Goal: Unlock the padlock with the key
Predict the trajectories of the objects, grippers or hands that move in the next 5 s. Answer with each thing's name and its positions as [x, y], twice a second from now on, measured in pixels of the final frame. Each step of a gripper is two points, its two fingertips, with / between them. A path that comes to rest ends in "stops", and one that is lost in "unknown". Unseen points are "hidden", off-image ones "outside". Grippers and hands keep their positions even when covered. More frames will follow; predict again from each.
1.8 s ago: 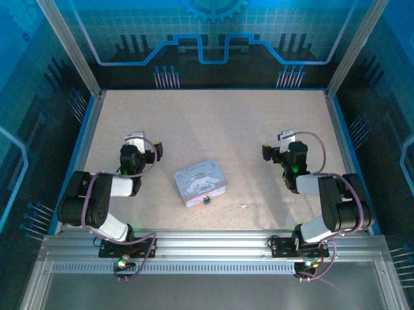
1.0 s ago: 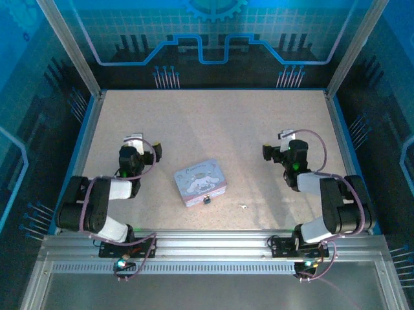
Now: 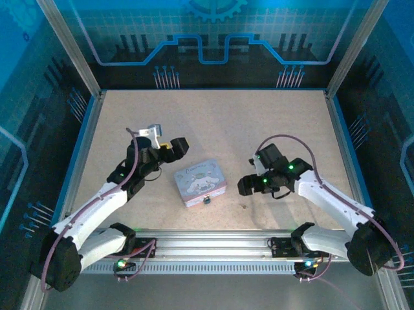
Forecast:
small silver key: [243, 207] hidden hidden hidden hidden hidden hidden hidden [223, 138] stops
robot's left gripper: [168, 145]/[186, 140] [170, 144]/[187, 139] [168, 145]/[185, 140] [167, 148]/[184, 142] [167, 148]/[184, 143] [167, 149]/[184, 143] [167, 145]/[184, 139] [184, 133]/[197, 129] [212, 131]/[220, 131] [216, 131]/[221, 131] [219, 131]/[219, 131]
robot's right gripper: [242, 190]/[259, 187] [240, 208]/[252, 203] [240, 210]/[249, 206] [241, 209]/[248, 207] [242, 209]/[247, 206] [244, 207]/[245, 207] [245, 199]/[245, 199] [236, 160]/[236, 160] [225, 141]/[225, 141] [222, 140]/[222, 140] [221, 141]/[221, 141]

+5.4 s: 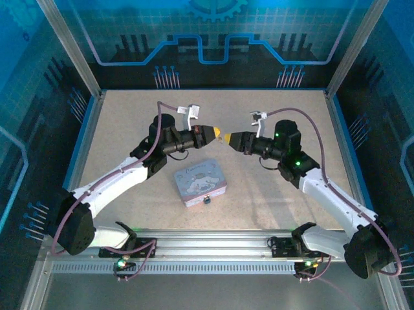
blue and pink cartoon tin box: [201, 183] [201, 183] [201, 183] [201, 183] [201, 183] [201, 183] [201, 183] [201, 183] [201, 183] [201, 182] [204, 170]
small blue padlock: [207, 200] [207, 200] [207, 200] [207, 200] [207, 200] [207, 200] [207, 200] [207, 200] [207, 200] [207, 200] [209, 187]
small silver key: [221, 139] [220, 138] [219, 137] [219, 136] [219, 136] [219, 135] [220, 136] [230, 139] [239, 143] [245, 144] [247, 144]
robot's left gripper: [219, 131]/[219, 131] [219, 130]/[219, 130] [219, 130]/[219, 130] [219, 129]/[219, 129] [219, 129]/[219, 129] [219, 129]/[219, 129] [218, 129]/[219, 129] [200, 141]/[213, 144] [196, 175]/[212, 181] [194, 173]/[209, 179] [197, 161]/[211, 167]
robot's right gripper: [226, 137]/[229, 137] [221, 140]/[224, 139] [219, 140]/[221, 140] [219, 137]/[220, 137] [219, 137]/[220, 137] [218, 139]/[219, 139] [219, 139]/[219, 139] [230, 145]/[230, 145] [245, 149]/[245, 149] [247, 149]/[247, 149] [248, 148]/[248, 148]

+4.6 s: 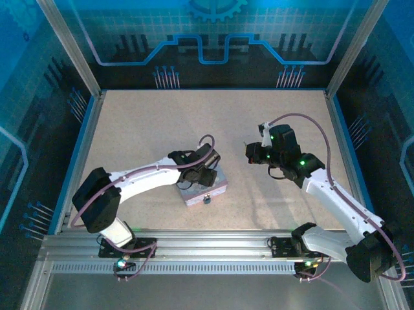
blue and pink cartoon tin box: [201, 182] [204, 167] [209, 157] [210, 156] [210, 156] [210, 156] [208, 158] [207, 159] [207, 160] [209, 157] [215, 149]
small blue padlock: [207, 200] [209, 183] [211, 174] [212, 173] [212, 173] [212, 173] [207, 177] hidden [206, 178] [205, 175] [208, 165]
small silver key: [245, 144] [247, 144] [247, 147] [250, 146] [256, 146] [262, 147] [261, 147] [259, 148] [258, 148] [258, 149] [255, 149]
robot's left gripper: [194, 172]/[209, 177] [199, 156]/[212, 163] [207, 144]/[219, 152] [215, 139]/[227, 147] [226, 149]/[237, 157] [229, 156]/[238, 163] [223, 166]/[232, 172] [212, 169]/[222, 176] [186, 173]/[198, 175] [187, 169]/[198, 170] [193, 155]/[204, 155]
robot's right gripper: [247, 149]/[247, 149] [249, 149]/[249, 149] [249, 152]/[249, 152] [252, 152]/[252, 152] [261, 152]/[261, 152] [264, 152]/[264, 152] [263, 153]/[263, 153] [261, 154]/[261, 154] [260, 155]/[260, 155] [260, 155]/[260, 155] [257, 154]/[257, 154]

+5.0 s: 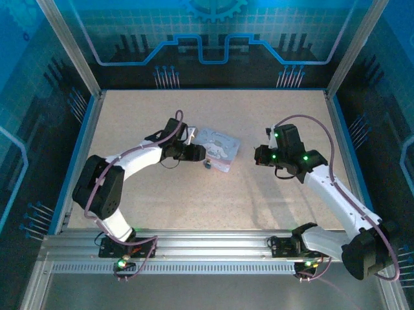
small silver key: [255, 149] [234, 149] [222, 147] stops
robot's left gripper: [193, 155]/[204, 155] [193, 152]/[205, 153] [182, 156]/[199, 159] [184, 162]/[200, 164] [191, 164]/[206, 166] [200, 163]/[213, 165] [203, 163]/[215, 165] [205, 162]/[216, 165] [209, 164]/[217, 166] stops
robot's right gripper: [257, 154]/[257, 154] [236, 153]/[236, 153] [223, 149]/[223, 149] stops

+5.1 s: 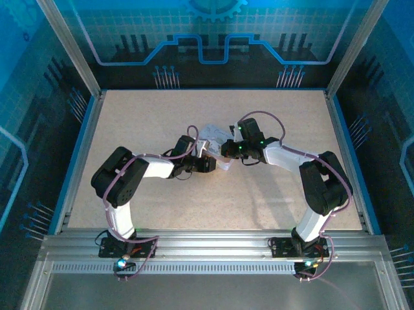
small silver key: [219, 149] [221, 150] [231, 161] [230, 161] [235, 169] [228, 171] [225, 170] stops
robot's right gripper: [222, 152]/[222, 152] [224, 153]/[224, 153] [235, 169]/[235, 169] [234, 166]/[234, 166] [237, 171]/[237, 171] [230, 174]/[230, 174] [227, 172]/[227, 172] stops

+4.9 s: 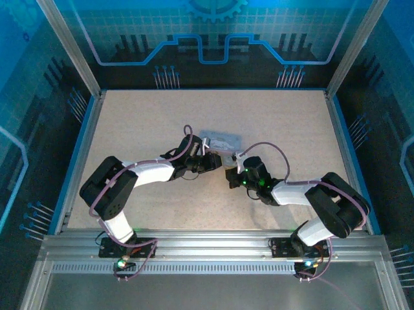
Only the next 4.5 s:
robot's right gripper: [226, 170]/[226, 170] [226, 170]/[226, 170] [226, 170]/[226, 170] [225, 169]/[225, 169] [225, 167]/[225, 167] [224, 166]/[224, 166] [222, 163]/[222, 163] [223, 164]/[223, 164] [226, 169]/[226, 169] [226, 172]/[226, 172]

